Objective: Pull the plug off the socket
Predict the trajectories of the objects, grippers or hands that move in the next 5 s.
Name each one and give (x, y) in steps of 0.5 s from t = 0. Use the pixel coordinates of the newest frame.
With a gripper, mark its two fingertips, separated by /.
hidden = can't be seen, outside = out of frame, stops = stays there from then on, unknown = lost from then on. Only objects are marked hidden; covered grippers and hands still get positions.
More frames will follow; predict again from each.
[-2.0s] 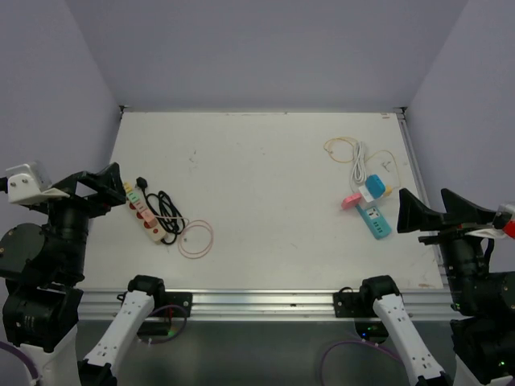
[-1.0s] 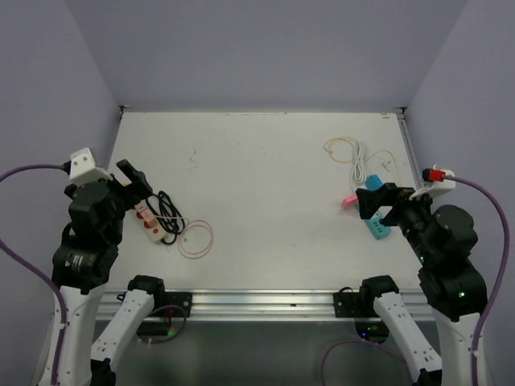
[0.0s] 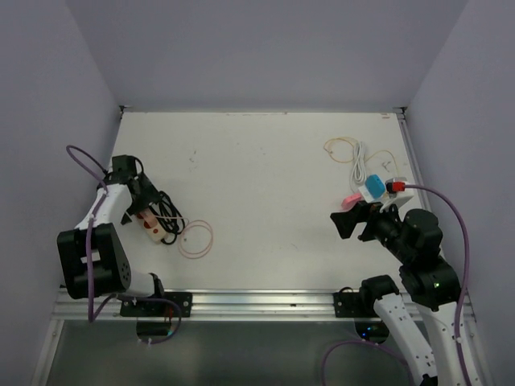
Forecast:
beige power strip with red sockets: (144, 212) (144, 212) (169, 208) (215, 206) (236, 204) (236, 204) (236, 204) (236, 204) (236, 205) (235, 206) (227, 212)
salmon charger plug with pink cable: (149, 216) (149, 216) (175, 212) (222, 210) (245, 209) (245, 209) (245, 209) hidden hidden hidden hidden
robot's left gripper: (131, 219)/(154, 203) (139, 215)/(153, 207) (168, 208)/(178, 203) (219, 203)/(231, 200) (230, 194)/(255, 189) (170, 179)/(195, 167) (157, 215)/(182, 204) (162, 215)/(187, 205) (168, 214)/(192, 204) (201, 223)/(220, 213) (215, 233)/(230, 221)
robot's right gripper: (332, 213)/(358, 210) (332, 214)/(358, 210) (332, 214)/(358, 210) (333, 213)/(359, 210) (324, 214)/(348, 209) (290, 217)/(312, 207) (248, 229)/(271, 213) (245, 234)/(261, 222) (246, 231)/(258, 223) (241, 235)/(252, 229) (232, 240)/(242, 236)

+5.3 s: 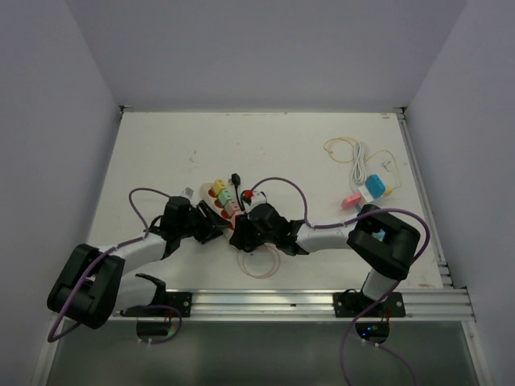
beige power strip with red sockets: (223, 215) (223, 215) (222, 217) (221, 218) (224, 216) (227, 216) (230, 215) (233, 211) (237, 205) (235, 208) (234, 209)
salmon charger plug with pink cable: (237, 216) (237, 216) (236, 219) (236, 222) (238, 221) (240, 221) (244, 220) (246, 216) (249, 211) (249, 213) (254, 216)
dusty pink plug: (232, 207) (232, 207) (231, 209) (230, 212) (234, 210) (236, 210) (240, 209) (243, 205) (246, 199) (244, 201) (236, 204)
green plug: (225, 197) (225, 197) (225, 199) (226, 201) (230, 198) (232, 198) (237, 197) (241, 193) (245, 188) (241, 190) (235, 191)
yellow plug: (219, 187) (219, 187) (220, 188) (222, 189) (226, 187) (229, 187) (233, 185) (238, 182) (242, 177) (239, 179) (234, 180)
robot's left gripper: (222, 231)/(230, 223) (224, 228)/(228, 224) (221, 231)/(226, 226) (220, 232)/(225, 228) (220, 231)/(226, 227) (221, 229)/(227, 225) (223, 228)/(228, 224) (226, 225)/(232, 220) (228, 218)/(234, 213) (220, 222)/(233, 214) (210, 236)/(229, 225)
robot's right gripper: (231, 241)/(241, 238) (227, 241)/(243, 236) (228, 223)/(244, 221) (230, 228)/(239, 228) (235, 228)/(241, 228) (237, 226)/(243, 226) (239, 225)/(245, 225) (243, 221)/(249, 222) (245, 215)/(251, 216) (244, 217)/(250, 218) (249, 215)/(255, 216)

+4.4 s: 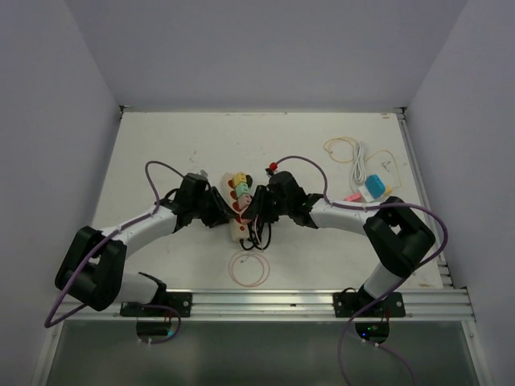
beige power strip with red sockets: (235, 207) (234, 209) (234, 209) (234, 209) (234, 209) (234, 209) (234, 209) (234, 209) (234, 209) (224, 213) (219, 215)
salmon charger plug with pink cable: (248, 213) (254, 215) (276, 205) (291, 201) stops
dusty pink plug: (245, 201) (237, 203) (234, 204) (234, 204) (234, 204) (234, 204) (234, 204) (234, 204) (234, 204) (230, 210) (228, 212)
robot's left gripper: (226, 219)/(234, 215) (209, 236)/(229, 225) (211, 232)/(230, 222) (194, 216)/(213, 205) (193, 210)/(212, 201) (193, 209)/(213, 200) (193, 223)/(213, 214) (192, 229)/(212, 221) (193, 232)/(213, 224) (205, 233)/(225, 225) (210, 234)/(227, 226)
robot's right gripper: (244, 216)/(250, 217) (249, 215)/(255, 216) (281, 195)/(286, 197) (283, 196)/(293, 199) (295, 204)/(317, 208) (272, 197)/(296, 196) (218, 189)/(244, 187) (219, 201)/(244, 198) (225, 200)/(237, 199) (217, 203)/(228, 205) (211, 204)/(221, 207)

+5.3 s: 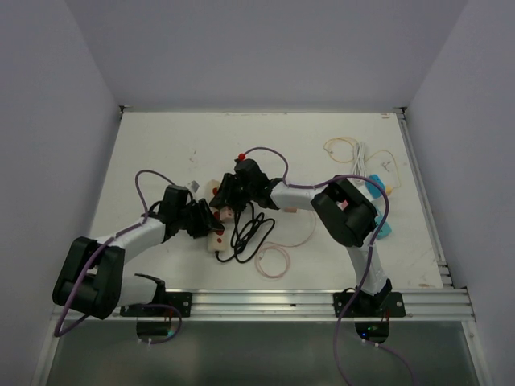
beige power strip with red sockets: (216, 216) (215, 216) (214, 215) (213, 215) (213, 215) (213, 214) (214, 212) (207, 212) (188, 214) (190, 214) (201, 213)
dusty pink plug: (227, 213) (227, 213) (226, 213) (226, 213) (226, 213) (226, 213) (227, 209) (220, 209) (201, 210) (204, 211) (214, 212)
green plug: hidden hidden hidden (225, 201) (225, 201) (225, 201) (227, 197) (218, 197) (196, 198) (199, 200) (212, 200)
yellow plug: hidden hidden hidden (225, 189) (225, 189) (225, 188) (227, 185) (217, 185) (191, 188) (195, 189) (210, 188)
robot's left gripper: (215, 231)/(222, 228) (214, 229)/(221, 226) (213, 229)/(220, 225) (213, 228)/(220, 225) (211, 228)/(218, 225) (211, 229)/(218, 225) (211, 225)/(218, 221) (211, 225)/(217, 221) (184, 226)/(192, 221) (194, 229)/(201, 225) (202, 227)/(209, 224)
robot's right gripper: (211, 205)/(221, 208) (206, 197)/(226, 204) (223, 204)/(240, 210) (218, 209)/(229, 214) (221, 213)/(226, 216) (225, 213)/(230, 216) (226, 209)/(231, 212) (227, 209)/(232, 212) (244, 199)/(244, 199) (219, 208)/(233, 213) (206, 215)/(220, 220)

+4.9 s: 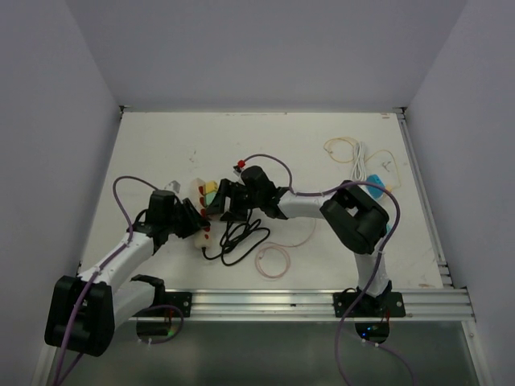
beige power strip with red sockets: (200, 213) (202, 215) (203, 216) (204, 216) (209, 216) (209, 215) (187, 215) (191, 212) (198, 205) (203, 203) (204, 204)
dusty pink plug: (214, 211) (215, 213) (216, 214) (216, 214) (222, 214) (227, 213) (241, 201) (264, 170) (269, 184) (272, 185) hidden
green plug: (212, 199) (213, 201) (214, 202) (215, 202) (221, 202) (222, 202) (194, 198) (199, 196) (207, 190) (211, 189) (212, 191)
yellow plug: (210, 187) (212, 189) (212, 190) (214, 190) (221, 189) (221, 189) (190, 187) (196, 184) (205, 177) (209, 175) (212, 176)
robot's left gripper: (202, 227)/(208, 223) (204, 230)/(210, 226) (205, 234)/(217, 228) (206, 234)/(213, 231) (211, 234)/(217, 230) (208, 235)/(215, 231) (193, 231)/(199, 226) (196, 229)/(203, 224) (202, 223)/(209, 220) (205, 220)/(212, 218) (207, 223)/(213, 220)
robot's right gripper: (206, 213)/(221, 219) (208, 218)/(213, 220) (209, 219)/(214, 220) (210, 219)/(215, 221) (217, 219)/(222, 220) (221, 218)/(226, 220) (239, 202)/(243, 204) (258, 174)/(263, 176) (265, 183)/(283, 192) (230, 185)/(250, 190) (203, 195)/(220, 198)

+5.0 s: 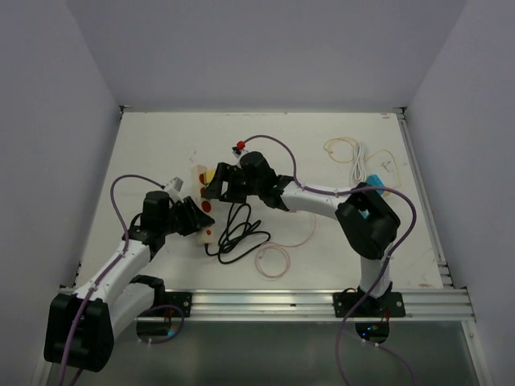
beige power strip with red sockets: (204, 204) (206, 204) (207, 206) (209, 210) (211, 214) (216, 216) (219, 221) (222, 221) (194, 218) (195, 216) (201, 212)
green plug: (212, 191) (213, 190) (215, 192) (218, 197) (220, 201) (225, 202) (229, 207) (233, 207) (242, 192) (286, 183) (294, 183)
yellow plug: (212, 176) (212, 175) (214, 178) (216, 183) (219, 187) (225, 189) (229, 194) (234, 194) (196, 192) (198, 189) (208, 184)
robot's left gripper: (207, 223)/(213, 220) (209, 223)/(215, 221) (210, 224)/(216, 222) (211, 223)/(220, 220) (211, 224)/(217, 221) (214, 226)/(220, 223) (216, 230)/(223, 226) (219, 229)/(225, 226) (192, 226)/(199, 221) (195, 224)/(202, 219) (203, 219)/(210, 215)
robot's right gripper: (203, 195)/(220, 198) (204, 191)/(216, 193) (209, 194)/(215, 195) (212, 203)/(218, 204) (214, 204)/(219, 205) (219, 206)/(226, 206) (223, 209)/(229, 210) (229, 209)/(234, 211) (239, 190)/(245, 192) (281, 183)/(286, 186) (288, 179)/(293, 182)

